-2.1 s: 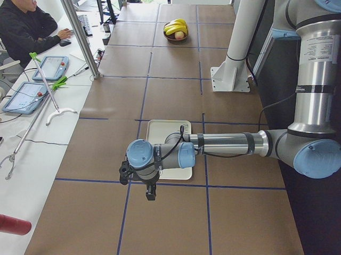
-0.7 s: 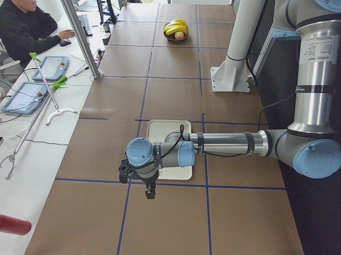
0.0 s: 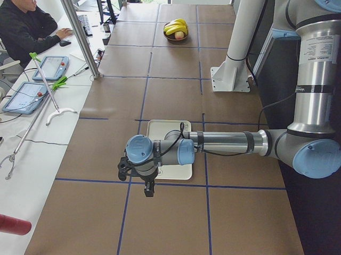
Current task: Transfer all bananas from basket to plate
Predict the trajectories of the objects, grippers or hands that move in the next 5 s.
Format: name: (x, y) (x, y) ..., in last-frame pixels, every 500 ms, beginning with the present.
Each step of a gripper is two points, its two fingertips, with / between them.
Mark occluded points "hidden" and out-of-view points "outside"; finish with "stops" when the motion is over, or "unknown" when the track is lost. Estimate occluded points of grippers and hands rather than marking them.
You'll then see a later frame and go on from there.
yellow banana: (176, 25) (176, 25) (176, 25) (176, 25) (176, 25) (176, 25) (176, 25) (175, 24) (173, 23) (171, 22) (166, 29)
robot's left gripper: (153, 192)/(154, 172) (151, 189)/(153, 169) (151, 188)/(153, 169) (151, 188)/(153, 169) (152, 189)/(153, 169) (151, 188)/(153, 169) (151, 188)/(153, 169) (150, 188)/(152, 168) (149, 187)/(151, 167) (146, 182)/(148, 163) (139, 154)/(141, 137)
robot's right gripper: outside (165, 0)/outside (172, 7)/(171, 3) (180, 16)/(180, 12) (183, 25)/(181, 20) (183, 28)/(182, 23) (183, 30)/(181, 25) (182, 29)/(181, 27) (180, 22)/(180, 20) (178, 19)/(178, 18) (171, 27)/(171, 27)

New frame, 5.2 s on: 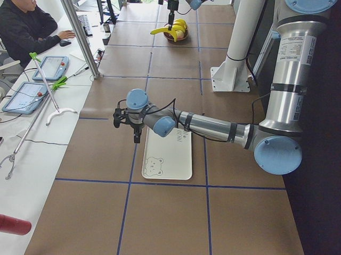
yellow banana: (165, 32) (170, 41) (176, 48) (179, 50) (179, 50) (179, 50) (180, 50) (180, 49) (173, 71) (163, 101) (162, 131)
robot's left gripper: (138, 142)/(139, 126) (142, 100)/(140, 85) (154, 68)/(150, 54) (163, 58)/(158, 44) (169, 55)/(165, 42) (175, 53)/(172, 39) (175, 50)/(174, 44) (175, 50)/(174, 45) (167, 60)/(165, 55) (156, 99)/(155, 94) (159, 141)/(159, 136)
robot's right gripper: (170, 30)/(171, 30) (173, 40)/(174, 40) (183, 48)/(182, 48) (186, 49)/(185, 50) (186, 49)/(186, 50) (186, 49)/(186, 49) (186, 49)/(186, 49) (187, 48)/(187, 49) (187, 42)/(186, 45) (179, 38)/(180, 37) (174, 34)/(175, 31)

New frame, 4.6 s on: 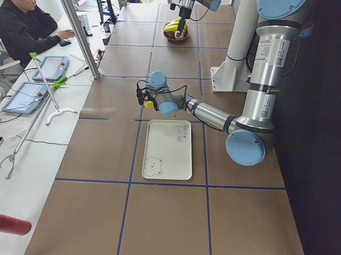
yellow banana: (161, 107) (163, 137) (164, 157) (164, 160) stops
robot's left gripper: (156, 109)/(155, 104) (159, 146)/(159, 142) (158, 160)/(158, 155) (159, 161)/(157, 149) (160, 145)/(159, 130) (160, 130)/(157, 116) (160, 125)/(156, 111) (160, 122)/(157, 108) stops
robot's right gripper: (177, 37)/(179, 35) (173, 34)/(175, 30) (173, 34)/(174, 30) (172, 33)/(173, 28) (172, 25)/(172, 19) (176, 19)/(175, 13) (180, 17)/(179, 13) (180, 15)/(181, 12) (180, 16)/(181, 13) (181, 20)/(182, 16) (182, 21)/(182, 18)

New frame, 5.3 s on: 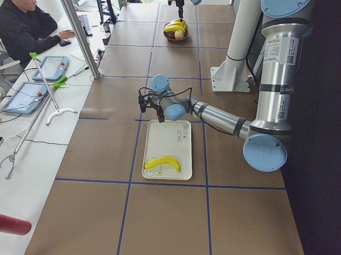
yellow banana: (179, 22) (179, 22) (178, 21) (175, 20) (170, 19) (164, 18) (163, 22) (167, 32) (171, 42) (173, 46) (173, 45)
robot's left gripper: (161, 121)/(158, 107) (161, 121)/(158, 107) (160, 120)/(157, 107) (160, 120)/(157, 107) (160, 120)/(157, 107) (159, 115)/(156, 102) (159, 96)/(155, 83) (161, 71)/(154, 59) (166, 54)/(158, 42) (167, 49)/(159, 39) (169, 49)/(162, 39)
robot's right gripper: (182, 21)/(183, 18) (182, 21)/(183, 19) (182, 21)/(183, 19) (180, 17)/(181, 15) (180, 9)/(180, 8) (171, 9)/(171, 8) (169, 22)/(170, 22) (176, 36)/(176, 37) (181, 42)/(181, 42) stops

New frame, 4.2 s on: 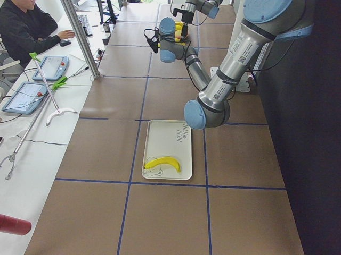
yellow banana: (173, 46) (173, 46) (174, 45) (174, 45) (172, 69) (170, 94) (168, 119) (168, 135) (167, 144) (166, 147) (165, 150)
robot's left gripper: (167, 51)/(159, 40) (167, 49)/(159, 39) (171, 49)/(163, 39) (169, 47)/(166, 42) (166, 49)/(163, 45) (158, 74)/(156, 70) (162, 118)/(161, 113) (165, 141)/(163, 136) (163, 147)/(162, 142) (162, 151)/(161, 144) (162, 148)/(161, 135)
robot's right gripper: (181, 42)/(181, 43) (182, 42)/(182, 43) (181, 42)/(181, 42) (181, 42)/(181, 42) (182, 38)/(182, 39) (180, 33)/(180, 34) (174, 32)/(176, 30) (172, 31)/(173, 28) stops

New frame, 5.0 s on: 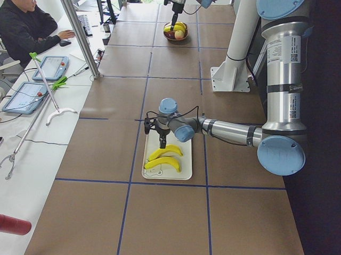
yellow banana: (176, 24) (176, 24) (176, 24) (176, 24) (176, 24) (176, 24) (176, 24) (176, 24) (176, 24) (175, 23) (173, 18)
robot's left gripper: (162, 147)/(161, 134) (161, 119)/(158, 106) (162, 101)/(158, 89) (166, 95)/(162, 84) stops
robot's right gripper: (172, 30)/(173, 27) (175, 23)/(175, 19) (176, 14)/(175, 10) (177, 17)/(176, 14) (178, 20)/(177, 16) (180, 23)/(179, 19) (181, 24)/(180, 21) (181, 24)/(181, 21) (182, 24)/(181, 22) (181, 24)/(181, 22) (179, 21)/(179, 19)

